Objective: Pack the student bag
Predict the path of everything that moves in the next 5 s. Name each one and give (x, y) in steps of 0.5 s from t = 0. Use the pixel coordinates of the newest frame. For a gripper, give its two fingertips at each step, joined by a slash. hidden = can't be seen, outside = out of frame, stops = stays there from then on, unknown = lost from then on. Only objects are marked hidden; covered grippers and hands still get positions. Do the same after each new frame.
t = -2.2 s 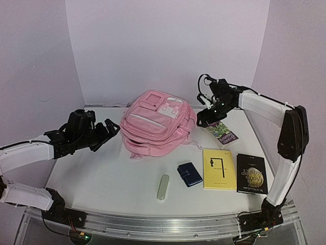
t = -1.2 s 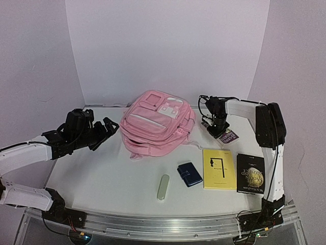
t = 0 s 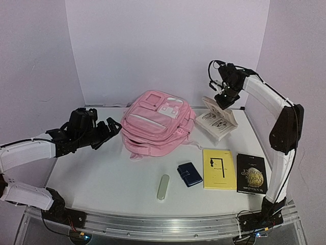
purple and green paperback book: (217, 120) (210, 112) (185, 120) (169, 132) (168, 134) (167, 134) (167, 135) (166, 136) (162, 138) (157, 141) (155, 146)
robot's left gripper: (106, 138)/(121, 127) (109, 134)/(124, 123) (107, 135)/(122, 124) (115, 139)/(128, 128) (137, 139)/(145, 132) (149, 137)/(155, 130) (156, 137)/(159, 132) (157, 134)/(158, 132) (153, 128)/(155, 126) (148, 131)/(148, 131) (149, 136)/(149, 136)
robot's right gripper: (221, 106)/(221, 106) (215, 94)/(215, 94) (177, 95)/(177, 95) (163, 132)/(163, 132) (159, 136)/(159, 136) (158, 136)/(158, 136) (157, 138)/(157, 138) (154, 138)/(162, 134) (189, 100)/(198, 98) (186, 127)/(190, 122) (174, 145)/(174, 140)

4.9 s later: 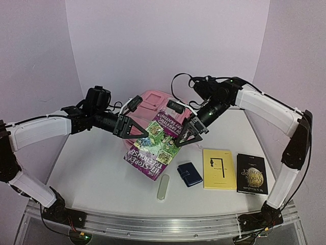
purple and green paperback book: (155, 145) (156, 144) (157, 114) (150, 111) (132, 110) (103, 116) (91, 120) (88, 123) (89, 129) (100, 140) (119, 144)
robot's left gripper: (148, 135)/(148, 135) (148, 134)/(149, 134) (136, 136)/(139, 133) (136, 127)/(135, 124) (127, 126)/(127, 124) (95, 127)/(96, 124) (84, 135)/(85, 131) (84, 137)/(85, 134) (83, 137)/(84, 134) (94, 150)/(96, 147) (112, 154)/(114, 151)
robot's right gripper: (176, 144)/(176, 138) (171, 142)/(171, 141) (171, 115)/(172, 115) (162, 111)/(163, 112) (157, 113)/(163, 114) (149, 126)/(158, 118) (137, 141)/(143, 132) (140, 144)/(145, 133) (145, 137)/(145, 137) (145, 121)/(145, 121) (146, 114)/(146, 113)

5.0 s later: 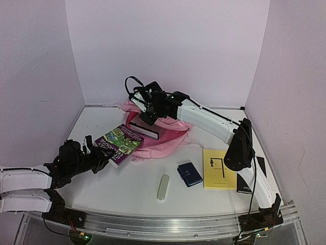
purple and green paperback book: (119, 144) (134, 129) (146, 124) (148, 124) (144, 132) (142, 131) (149, 124) (149, 126) (149, 127) hidden hidden
pink backpack: (156, 126) (156, 128) (154, 130) (154, 130) (154, 130) (154, 130) (153, 133) (153, 134) (155, 133) (159, 132) (164, 131)
robot's left gripper: (112, 154)/(114, 151) (130, 134)/(131, 131) (144, 131)/(146, 128) (140, 133)/(144, 124) (135, 146)/(140, 135) (134, 143)/(136, 138) (143, 132)/(145, 127) (137, 139)/(143, 126) (104, 141)/(112, 124) (97, 142)/(108, 129) (108, 129)/(119, 126)
robot's right gripper: (146, 114)/(146, 113) (144, 111)/(145, 111) (142, 113)/(142, 113) (142, 113)/(142, 113) (142, 114)/(142, 114) (141, 114)/(142, 114) (140, 118)/(140, 118) (142, 117)/(142, 116) (144, 130)/(145, 129) (158, 140)/(158, 139) (168, 138)/(168, 137)

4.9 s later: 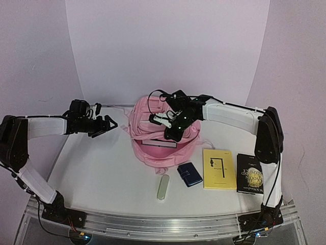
robot's left gripper: (106, 131)/(117, 125) (116, 127)/(124, 127) (123, 130)/(127, 130) (126, 129)/(129, 130) (130, 131)/(132, 132) (128, 134)/(128, 134) (134, 143)/(134, 143) (136, 147)/(136, 147) (130, 147)/(137, 151) (127, 143)/(132, 148) (136, 146)/(138, 149)
robot's right gripper: (167, 137)/(167, 137) (169, 139)/(169, 139) (169, 139)/(169, 139) (169, 139)/(170, 139) (170, 140)/(170, 139) (169, 142)/(169, 142) (167, 141)/(167, 141) (163, 140)/(163, 140) (160, 141)/(160, 141) stops

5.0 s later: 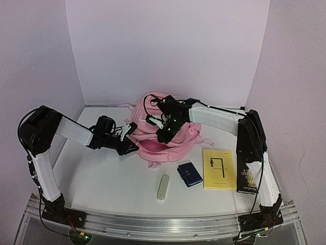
robot's left gripper: (136, 146)/(138, 148) (135, 145)/(136, 145) (136, 149)/(137, 149) (141, 152)/(141, 152) (132, 151)/(133, 151) (139, 156)/(139, 156) (155, 158)/(156, 158) (162, 157)/(168, 161) (136, 130)/(149, 132) (124, 132)/(138, 132) (117, 133)/(130, 134)
robot's right gripper: (160, 141)/(160, 141) (160, 141)/(160, 141) (157, 143)/(157, 142) (154, 147)/(161, 142) (172, 149)/(178, 147) (166, 155)/(171, 154) (165, 154)/(169, 154) (167, 149)/(174, 147) (161, 153)/(167, 149) (157, 157)/(162, 153) (159, 154)/(159, 154)

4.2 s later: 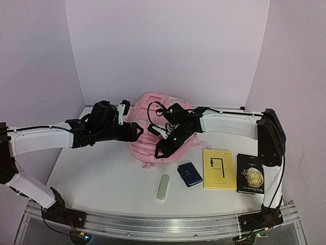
pink backpack: (162, 128) (162, 128) (161, 128) (161, 128) (161, 128) (162, 128) (162, 128) (159, 128) (156, 128) stops
robot's left gripper: (129, 130)/(143, 131) (123, 132)/(136, 133) (119, 136)/(131, 140) (134, 150)/(139, 160) (143, 143)/(147, 153) (150, 145)/(152, 151) (149, 147)/(149, 147) (141, 144)/(141, 145) (134, 144)/(134, 144) (133, 149)/(133, 149) (133, 149)/(133, 149)
robot's right gripper: (157, 157)/(162, 152) (158, 156)/(161, 154) (160, 154)/(160, 154) (161, 153)/(161, 153) (160, 154)/(160, 154) (162, 153)/(162, 153) (167, 151)/(167, 151) (180, 146)/(180, 146) (192, 140)/(192, 140) (187, 142)/(192, 141) (180, 124)/(186, 122)

